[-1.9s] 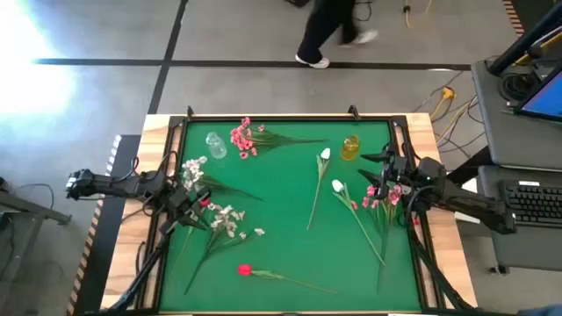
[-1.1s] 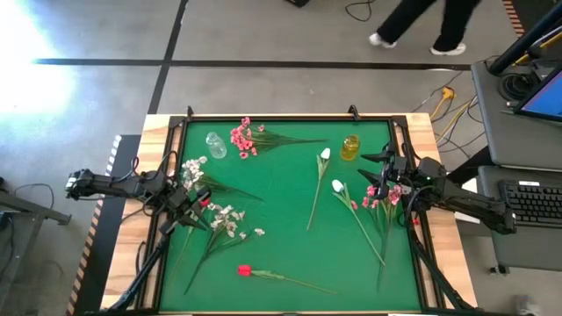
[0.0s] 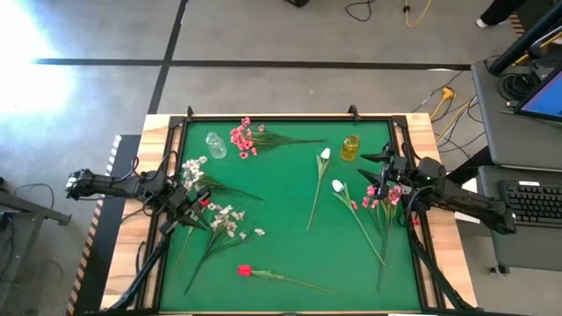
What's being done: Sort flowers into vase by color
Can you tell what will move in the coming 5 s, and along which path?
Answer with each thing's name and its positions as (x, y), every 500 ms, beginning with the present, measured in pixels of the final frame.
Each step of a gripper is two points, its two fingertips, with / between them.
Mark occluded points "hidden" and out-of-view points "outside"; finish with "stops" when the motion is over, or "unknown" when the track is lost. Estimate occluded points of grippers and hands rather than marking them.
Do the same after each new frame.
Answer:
robot's left gripper: (208, 228)/(206, 230) (208, 228)/(206, 230) (207, 230)/(205, 232) (209, 228)/(207, 230) (177, 213)/(175, 216) (178, 213)/(176, 216) (214, 182)/(213, 184) (229, 187)/(228, 189) (234, 196)/(234, 198) (237, 202)/(237, 204) (237, 201)/(237, 203)
robot's right gripper: (355, 171)/(358, 158) (355, 171)/(358, 158) (355, 171)/(358, 158) (355, 171)/(358, 158) (357, 168)/(357, 160) (361, 172)/(357, 165) (344, 170)/(343, 165) (342, 189)/(348, 185) (344, 206)/(349, 199) (338, 204)/(345, 197) (338, 201)/(346, 194)

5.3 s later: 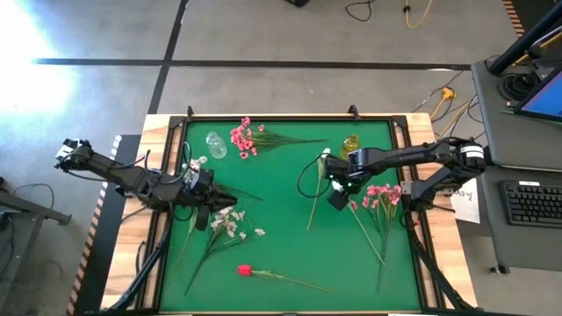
white tulip: (357, 219) (357, 219) (357, 219) (347, 211) (328, 194) (349, 150) (370, 110) (373, 111) (369, 118) (365, 126) (366, 125)
robot's right gripper: (339, 200)/(348, 190) (340, 201)/(351, 190) (339, 205)/(345, 199) (335, 196)/(335, 196) (317, 176)/(317, 176) (335, 120)/(335, 120) (381, 94)/(381, 94) (385, 92)/(385, 92) (374, 101)/(376, 101) (366, 111)/(375, 108) (361, 125)/(379, 119)

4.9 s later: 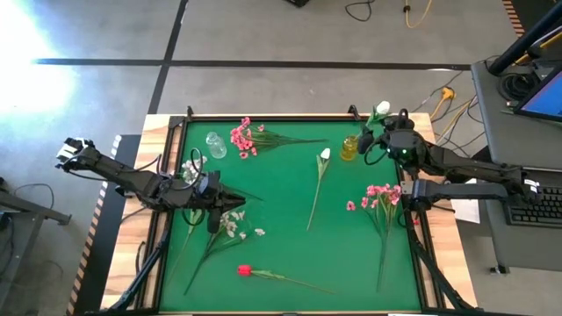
robot's left gripper: (245, 201)/(245, 203) (245, 200)/(245, 202) (244, 187)/(245, 189) (245, 186)/(246, 188) (245, 202)/(245, 204) (223, 241)/(224, 242) (219, 244)/(220, 246) (204, 233)/(205, 235) (192, 225)/(194, 226) (188, 219)/(196, 224) (193, 223)/(199, 226)
robot's right gripper: (361, 123)/(377, 117) (359, 141)/(375, 136) (348, 176)/(362, 168) (342, 196)/(352, 185) (328, 220)/(335, 207) (338, 243)/(346, 231) (344, 242)/(354, 231) (339, 239)/(347, 226) stops

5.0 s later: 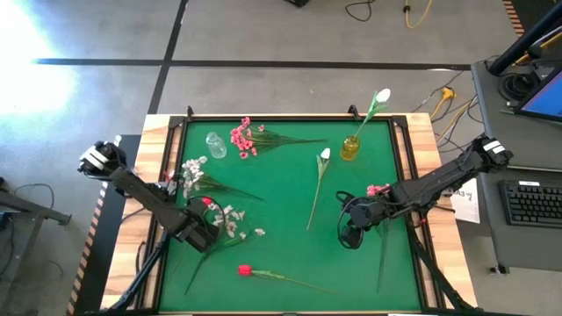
red tulip: (191, 231) (194, 229) (207, 218) (229, 198) (224, 169) (207, 139) (206, 129) (204, 119) (203, 112) stops
robot's left gripper: (193, 223)/(199, 226) (198, 220)/(198, 220) (217, 206)/(217, 206) (250, 191)/(250, 191) (250, 155)/(250, 155) (213, 127)/(213, 127) (203, 110)/(203, 110) (198, 102)/(198, 102) (201, 102)/(201, 102) (201, 101)/(201, 101) (206, 102)/(206, 102)
robot's right gripper: (339, 240)/(347, 226) (338, 239)/(346, 225) (338, 238)/(345, 223) (333, 242)/(337, 225) (322, 229)/(327, 211) (317, 218)/(324, 200) (317, 213)/(324, 195) stops

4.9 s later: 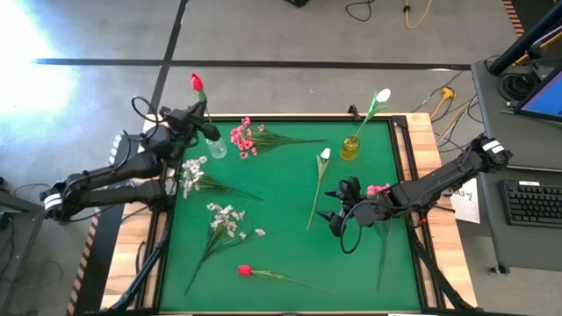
robot's left gripper: (205, 102)/(205, 102) (205, 102)/(205, 102) (206, 102)/(206, 102) (200, 103)/(203, 104) (199, 115)/(209, 119) (200, 139)/(209, 143) (209, 164)/(216, 169) (207, 211)/(214, 218) (202, 233)/(212, 243) (204, 241)/(216, 254) (205, 240)/(217, 253)
robot's right gripper: (316, 211)/(324, 194) (316, 211)/(324, 194) (316, 211)/(324, 194) (316, 211)/(324, 194) (316, 212)/(324, 194) (317, 210)/(326, 194) (317, 212)/(326, 196) (318, 213)/(326, 196) (326, 235)/(330, 220) (351, 251)/(361, 238) (349, 251)/(360, 239)

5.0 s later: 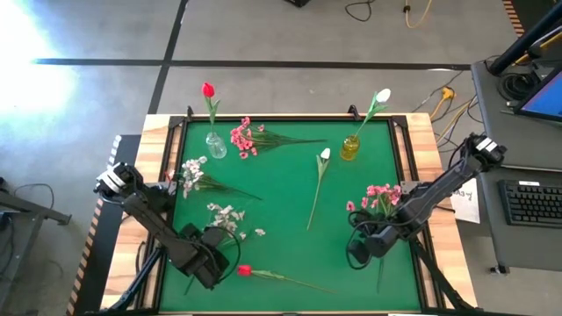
white blossom bunch: (220, 240) (220, 240) (222, 242) (229, 238) (245, 221) (260, 200) (263, 184) (268, 182) (274, 190) stops
robot's left gripper: (205, 240)/(217, 253) (208, 239)/(217, 249) (212, 243)/(218, 249) (220, 240)/(220, 240) (240, 222)/(240, 222) (262, 185)/(262, 185) (262, 176)/(262, 176) (268, 176)/(268, 176) (271, 185)/(271, 185) (270, 185)/(272, 189) (260, 179)/(264, 192)
robot's right gripper: (349, 251)/(360, 239) (347, 254)/(357, 240) (346, 254)/(356, 239) (339, 247)/(348, 232) (325, 237)/(332, 219) (297, 204)/(303, 182) (282, 198)/(288, 175) (264, 188)/(274, 168) (262, 187)/(270, 168) (263, 184)/(266, 178) (272, 179)/(272, 178)

